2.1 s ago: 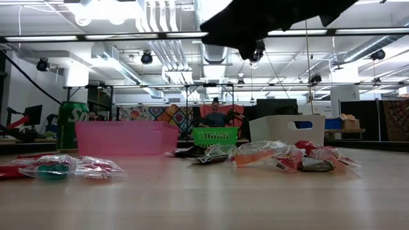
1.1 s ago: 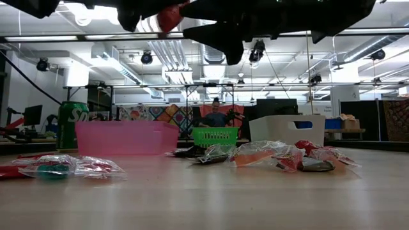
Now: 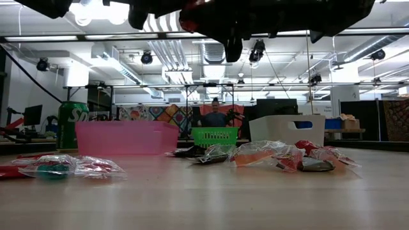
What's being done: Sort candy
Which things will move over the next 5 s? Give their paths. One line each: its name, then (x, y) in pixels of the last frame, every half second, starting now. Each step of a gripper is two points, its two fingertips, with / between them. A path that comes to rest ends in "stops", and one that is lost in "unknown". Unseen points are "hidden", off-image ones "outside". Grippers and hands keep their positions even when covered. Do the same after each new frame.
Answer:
red candy packet: (190, 17) (208, 63) hidden hidden hidden hidden hidden hidden hidden hidden hidden
green candy in clear wrapper: (50, 168) (50, 168) (50, 168) (50, 168) (50, 168) (50, 168) (49, 168) (51, 165) (85, 127) (116, 110) (133, 121)
robot's left gripper: outside (179, 22)/(188, 16) (177, 24)/(186, 17) (176, 28)/(185, 21) (142, 89)/(139, 80) (64, 121)/(34, 109) (70, 158)/(45, 159) (65, 171)/(53, 173) (78, 137)/(78, 137) (135, 89)/(135, 89) (127, 117)/(127, 117)
robot's right gripper: (183, 19)/(184, 22) (193, 72)/(194, 73) (222, 116)/(225, 117) (219, 115)/(226, 116) (212, 77)/(215, 83) (219, 67)/(221, 76) (220, 67)/(223, 75) (221, 67)/(223, 76) (221, 67)/(223, 76) (220, 71)/(223, 78) (220, 71)/(223, 78)

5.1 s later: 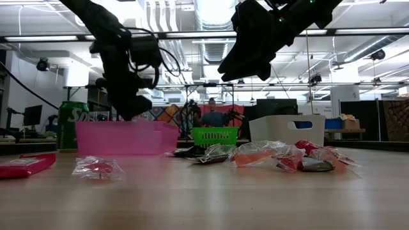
orange candy in clear wrapper: (254, 155) (254, 155) (254, 155) (254, 155) (254, 155) (254, 155) (251, 156) (246, 156) (231, 117) (231, 135) (235, 156)
pink-red candy in clear wrapper: (286, 158) (286, 158) (286, 158) (286, 158) (286, 158) (286, 158) (293, 158) (298, 158) (281, 124) (285, 141) (292, 160)
black and silver candy bar: (304, 164) (304, 164) (304, 164) (304, 164) (304, 164) (304, 164) (310, 164) (318, 164) stops
peach candy in clear wrapper: (333, 158) (333, 158) (333, 158) (333, 158) (333, 158) (333, 158) (337, 158) (344, 158) stops
robot's left gripper: (128, 121)/(128, 121) (130, 124)/(131, 125) (135, 114)/(139, 118) (151, 88)/(154, 89) (147, 67)/(146, 67) (147, 59)/(145, 57) (147, 59)/(145, 57) (153, 51)/(153, 47) (164, 44)/(165, 38) (173, 59)/(174, 55) (174, 57)/(176, 53)
robot's right gripper: (220, 71)/(223, 78) (220, 71)/(224, 78) (214, 47)/(219, 53) (239, 71)/(244, 78) (279, 74)/(274, 81) (260, 80)/(255, 85) (267, 148)/(260, 147) (259, 163)/(256, 161) (241, 114)/(241, 115) (247, 144)/(246, 144) (244, 143)/(242, 142)

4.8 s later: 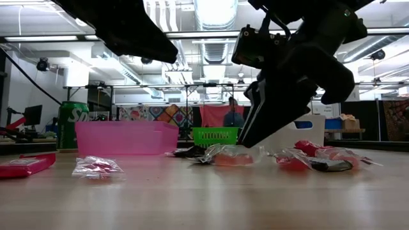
orange candy in clear wrapper: (235, 156) (235, 156) (235, 156) (224, 127) (214, 98) (205, 77) (196, 69) (165, 84) (141, 105) (137, 117) hidden
robot's left gripper: (174, 58)/(175, 54) (174, 58)/(176, 53) (174, 58)/(176, 53) (176, 55)/(178, 49) (176, 48)/(177, 41) (185, 53)/(188, 48) (190, 58)/(192, 56) (170, 62)/(170, 62) (136, 106)/(137, 107) (135, 108)/(139, 110) (143, 100)/(147, 102)
robot's right gripper: (245, 143)/(242, 142) (240, 141)/(240, 141) (242, 140)/(239, 140) (240, 172)/(237, 169) (230, 125)/(230, 125) (203, 73)/(203, 73) (200, 68)/(200, 68) (206, 40)/(210, 45) (208, 37)/(214, 45) (226, 62)/(232, 69) (277, 88)/(281, 99)

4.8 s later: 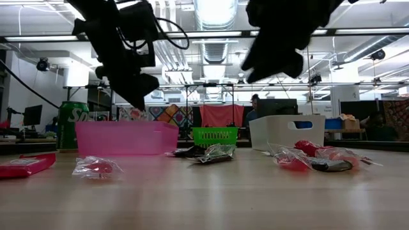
red candy packet: (313, 149) (313, 149) (313, 149) (313, 149) (315, 150) (316, 150) (293, 131) (257, 147) (250, 152) (250, 152) (236, 114)
robot's left gripper: (137, 106)/(142, 108) (150, 85)/(153, 87) (149, 79)/(151, 80) (146, 74)/(148, 75) (148, 73)/(149, 74) (148, 72)/(150, 73) (150, 71)/(153, 71) (154, 74)/(156, 74) (154, 72)/(157, 72) stops
robot's right gripper: (245, 70)/(249, 81) (345, 115)/(352, 119) (341, 120)/(334, 115) (315, 134)/(309, 129) (317, 148)/(312, 143) (316, 152)/(316, 152) (301, 124)/(301, 124) (254, 72)/(254, 72) (253, 127)/(252, 127) (250, 160)/(249, 157) (244, 132)/(244, 132)

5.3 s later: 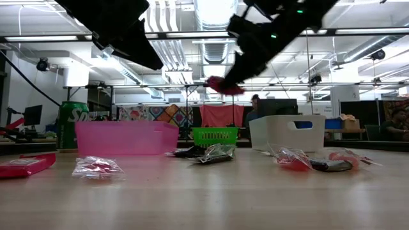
red candy packet: (224, 86) (219, 118) hidden hidden hidden hidden hidden hidden hidden hidden hidden
red candy in clear wrapper: (98, 168) (98, 168) (98, 168) (98, 168) (98, 168) (98, 168) (100, 168) (103, 153) (107, 131) (117, 126) (127, 121)
robot's left gripper: (157, 66)/(160, 66) (157, 66)/(161, 65) (148, 79)/(149, 74) (109, 122)/(98, 121) (104, 148)/(92, 150) (107, 151)/(85, 156) (103, 159)/(75, 167) (101, 164)/(92, 166) (112, 117)/(111, 118) (143, 79)/(143, 79) (132, 112)/(133, 112)
robot's right gripper: (221, 86)/(222, 86) (211, 106)/(213, 106) (215, 97)/(219, 99) (216, 72)/(217, 77) (224, 65)/(222, 72) (225, 64)/(223, 71) (225, 63)/(223, 71) (230, 62)/(227, 70) (279, 69)/(271, 79) (286, 70)/(278, 78) (280, 79)/(274, 86)

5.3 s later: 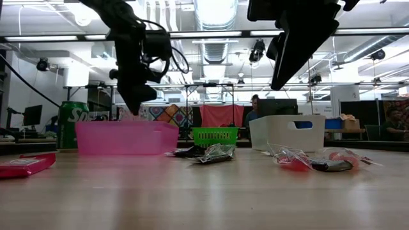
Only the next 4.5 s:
dark brown candy bar: hidden hidden hidden hidden hidden (378, 132) (316, 73) (295, 95) hidden hidden
robot's left gripper: (132, 111)/(134, 113) (146, 110)/(148, 112) (161, 89)/(161, 92) (154, 89)/(154, 91) (152, 90)/(153, 93) (157, 88)/(158, 91) (178, 77)/(179, 77) (179, 74)/(180, 73) (168, 82)/(169, 80) (97, 100)/(97, 94)
robot's right gripper: (282, 80)/(276, 88) (297, 90)/(298, 96) outside outside outside (384, 133)/(389, 136) (305, 76)/(308, 78) (289, 93)/(292, 93) (283, 97)/(293, 96) (272, 88)/(282, 90)

